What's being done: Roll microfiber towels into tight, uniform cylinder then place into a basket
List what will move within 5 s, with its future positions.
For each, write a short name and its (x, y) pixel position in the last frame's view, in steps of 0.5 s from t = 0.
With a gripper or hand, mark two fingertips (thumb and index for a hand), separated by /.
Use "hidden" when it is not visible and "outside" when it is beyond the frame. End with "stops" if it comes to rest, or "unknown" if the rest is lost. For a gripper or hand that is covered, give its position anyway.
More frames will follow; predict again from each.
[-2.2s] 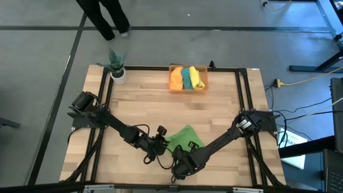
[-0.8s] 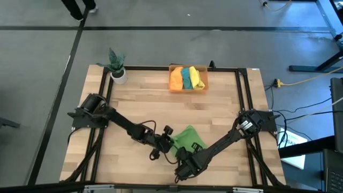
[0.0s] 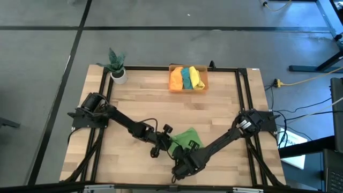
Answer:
green microfiber towel: (186, 145) (185, 145) (185, 145) (185, 146) (185, 147) (183, 149) (180, 151) (175, 147) (171, 141) stops
robot's left gripper: (171, 143)/(170, 145) (168, 142)/(167, 145) (167, 145)/(166, 147) (167, 145)/(165, 148) (166, 145)/(165, 148) (163, 152)/(162, 155) (162, 156)/(161, 159) (155, 157)/(154, 159) (150, 160)/(149, 162) (149, 156)/(148, 158) (149, 156)/(148, 158)
robot's right gripper: (182, 160)/(184, 156) (182, 168)/(182, 163) (183, 167)/(183, 163) (185, 171)/(185, 166) (184, 172)/(184, 168) (188, 167)/(188, 162) (187, 159)/(187, 155) (184, 149)/(184, 145) (179, 139)/(178, 135) (174, 155)/(175, 151) (176, 160)/(176, 155)

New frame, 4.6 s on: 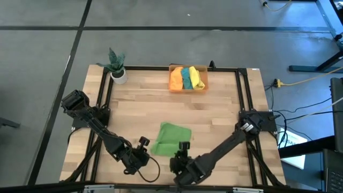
robot's right gripper: (175, 158)/(175, 154) (176, 160)/(176, 155) (176, 160)/(176, 155) (177, 160)/(176, 156) (178, 150)/(178, 146) (181, 151)/(182, 147) (178, 148)/(178, 144) (178, 147)/(177, 143) (177, 147)/(176, 143) (175, 149)/(174, 145) (175, 151)/(175, 147)

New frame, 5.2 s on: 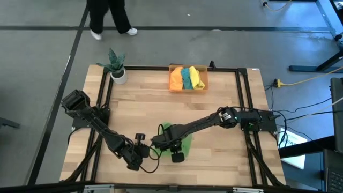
hand on the left: outside outside outside outside outside (270, 4)/(269, 10) (287, 9)/(280, 14) outside outside (55, 8)/(53, 13) outside
robot's right gripper: (176, 150)/(175, 148) (178, 149)/(178, 149) (176, 150)/(176, 149) (176, 149)/(176, 149) (175, 150)/(175, 147) (178, 149)/(178, 146) (184, 157)/(184, 154) (190, 156)/(190, 153) (186, 159)/(186, 156) (186, 158)/(185, 155) (183, 162)/(182, 159)

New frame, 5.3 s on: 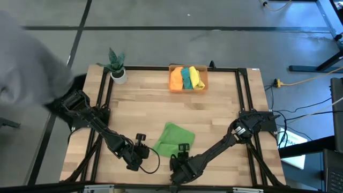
green microfiber towel: (174, 141) (174, 141) (173, 140) (175, 140) (177, 142) (177, 140) (177, 140) (177, 141) (182, 143) stops
robot's left gripper: (147, 152)/(146, 155) (147, 152)/(147, 155) (147, 152)/(147, 155) (155, 151)/(154, 154) (158, 147)/(157, 150) (159, 146)/(158, 148) (156, 144)/(155, 146) (157, 154)/(155, 156) (162, 143)/(161, 146) (169, 141)/(169, 143) (167, 148)/(166, 150)
robot's right gripper: (179, 160)/(179, 157) (180, 160)/(180, 156) (180, 155)/(180, 154) (180, 155)/(180, 155) (179, 159)/(179, 159) (181, 152)/(181, 152) (182, 152)/(182, 152) (180, 152)/(180, 152) (182, 156)/(182, 156) stops

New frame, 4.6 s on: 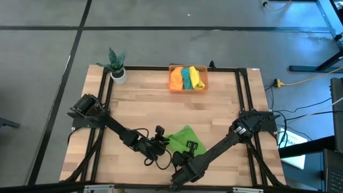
green microfiber towel: (184, 144) (184, 144) (184, 144) (184, 144) (184, 143) (180, 144) (178, 145) (181, 144) (187, 143) (193, 141) (195, 140)
robot's left gripper: (169, 141)/(169, 143) (167, 147)/(166, 149) (168, 146)/(167, 149) (168, 144)/(167, 148) (168, 140)/(168, 143) (165, 144)/(165, 144) (158, 157)/(158, 157) (164, 150)/(164, 150) (172, 150)/(172, 150) (179, 145)/(179, 145) (180, 142)/(180, 142)
robot's right gripper: (184, 155)/(184, 155) (184, 154)/(184, 154) (184, 154)/(184, 154) (184, 154)/(184, 154) (184, 154)/(184, 154) (183, 154)/(183, 154) (180, 161)/(180, 161) (185, 160)/(185, 160) (192, 156)/(192, 156) (198, 151)/(198, 151) (203, 144)/(203, 144)

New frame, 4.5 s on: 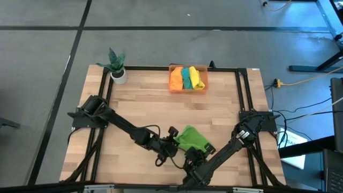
green microfiber towel: (193, 141) (195, 140) (197, 139) (192, 140) (182, 144) (171, 147) (168, 144) (170, 138) (172, 136) (176, 134) (182, 131)
robot's left gripper: (179, 145)/(179, 145) (180, 142)/(180, 142) (180, 138)/(180, 138) (168, 133)/(168, 133) (151, 145)/(151, 145) (143, 156)/(143, 156) (142, 157)/(142, 157) (145, 155)/(145, 155) (154, 144)/(154, 144) (157, 142)/(157, 142) (156, 144)/(156, 144)
robot's right gripper: (198, 151)/(198, 151) (203, 144)/(203, 144) (206, 146)/(206, 146) (200, 149)/(200, 149) (185, 155)/(185, 155) (172, 156)/(172, 156) (177, 148)/(177, 148) (177, 142)/(177, 141) (177, 142)/(177, 142) (183, 140)/(183, 140) (188, 135)/(189, 134)

